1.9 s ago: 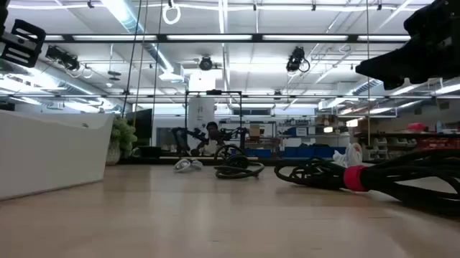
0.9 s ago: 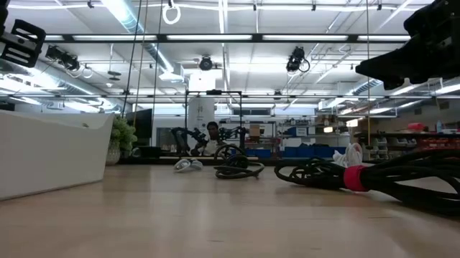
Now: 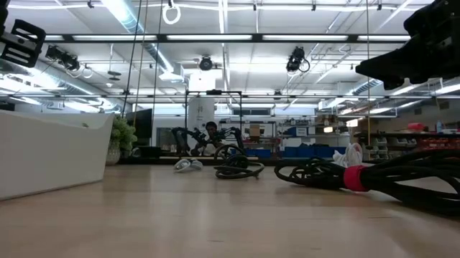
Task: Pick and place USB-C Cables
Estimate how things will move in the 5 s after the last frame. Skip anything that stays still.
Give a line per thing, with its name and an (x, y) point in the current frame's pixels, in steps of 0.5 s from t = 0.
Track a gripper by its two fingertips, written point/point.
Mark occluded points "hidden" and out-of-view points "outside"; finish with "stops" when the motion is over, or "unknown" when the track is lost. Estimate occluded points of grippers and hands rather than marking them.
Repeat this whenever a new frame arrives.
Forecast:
small coiled white cable: (188, 166) (188, 166) (188, 166) (188, 166) (188, 166) (188, 166) (181, 166) (181, 155) (196, 101) (113, 49) (44, 60)
left gripper: (1, 36)/(11, 40) (34, 14)/(50, 23) (99, 14)/(110, 29) (132, 95)/(132, 105) (164, 113)/(171, 109) (182, 148)/(196, 147) (178, 163)/(191, 168) (185, 157)/(190, 160) (197, 106)/(205, 104) (92, 47)/(100, 42) (16, 56)/(22, 48)

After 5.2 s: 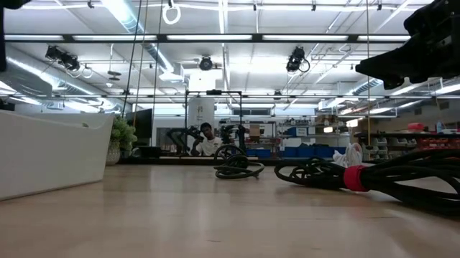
coiled black cable: (237, 163) (237, 163) (237, 163) (237, 163) (233, 163) (215, 150) (177, 87) (37, 37) (27, 64) (29, 104) (23, 121)
left gripper: (0, 77)/(6, 69) (74, 90)/(102, 75) (200, 109)/(218, 99) (236, 134)/(253, 130) (226, 162)/(246, 160) (223, 158)/(236, 158) (188, 100)/(196, 94) (13, 26)/(22, 20) (4, 61)/(16, 57) (6, 110)/(20, 107) (0, 119)/(9, 115)
right gripper: (356, 69)/(361, 62) (356, 69)/(361, 62) (355, 68)/(361, 61) (354, 65)/(360, 57) (354, 63)/(359, 55) (354, 61)/(359, 53) stops

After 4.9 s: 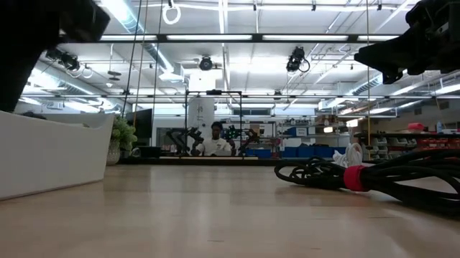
black cable with red strap: (374, 179) (374, 179) (374, 179) (374, 179) (374, 179) (374, 179) (374, 179) (372, 180) (331, 159) (235, 106) (138, 52)
left gripper: (0, 128)/(7, 123) (0, 86)/(16, 83) (0, 57)/(16, 53) (36, 64)/(49, 61) (80, 80)/(90, 79) (272, 127)/(290, 120) (362, 138)/(387, 137) (355, 168)/(374, 171) (311, 161)/(327, 166) (211, 98)/(226, 102) (112, 35)/(126, 37)

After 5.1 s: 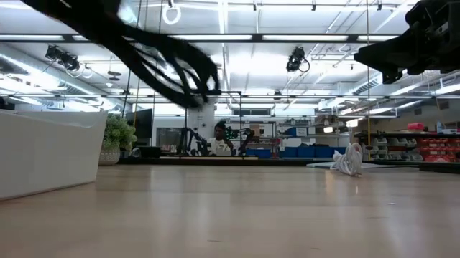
black cable with red strap: (119, 42) (87, 54) (54, 66) (27, 78) (20, 86) (12, 95) (6, 102) stops
large bundled white cable: (348, 160) (348, 160) (348, 160) (348, 160) (348, 160) (348, 160) (348, 160) (348, 160) (348, 160) (345, 157) (303, 97)
left gripper: (92, 23)/(106, 24) outside outside outside outside outside (288, 112)/(307, 107) (322, 143)/(350, 140) (334, 154)/(359, 154) (336, 154)/(343, 156) (289, 93)/(295, 91)

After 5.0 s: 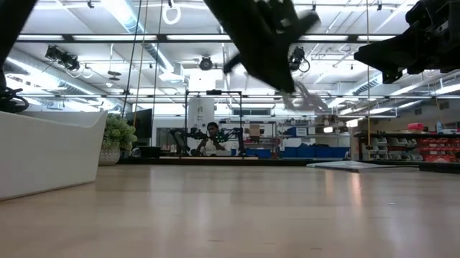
large bundled white cable: (303, 97) (206, 47) (63, 46) (36, 81) (12, 98) hidden hidden hidden hidden hidden hidden
left gripper: (289, 93)/(295, 91) (179, 16)/(188, 15) outside outside outside (0, 4)/(38, 41) (188, 26)/(197, 18) (222, 58)/(227, 55) (221, 85)/(227, 84) (170, 47)/(180, 47) (118, 8)/(134, 10)
right gripper: (354, 57)/(359, 49) (354, 57)/(359, 49) (354, 55)/(359, 47) (354, 54)/(359, 47) (354, 54)/(359, 47) (354, 54)/(359, 47) (354, 54)/(359, 47) (354, 54)/(359, 46) (354, 56)/(359, 49) (356, 70)/(360, 64) (358, 84)/(362, 79)

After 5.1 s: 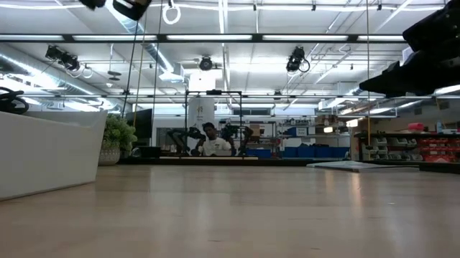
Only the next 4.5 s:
left gripper: (108, 0)/(125, 3) outside outside (75, 27)/(88, 31) (70, 28)/(82, 32) (62, 30)/(73, 34) (59, 56)/(70, 59) (58, 68)/(69, 72) (53, 80)/(64, 84) (49, 72)/(60, 77)

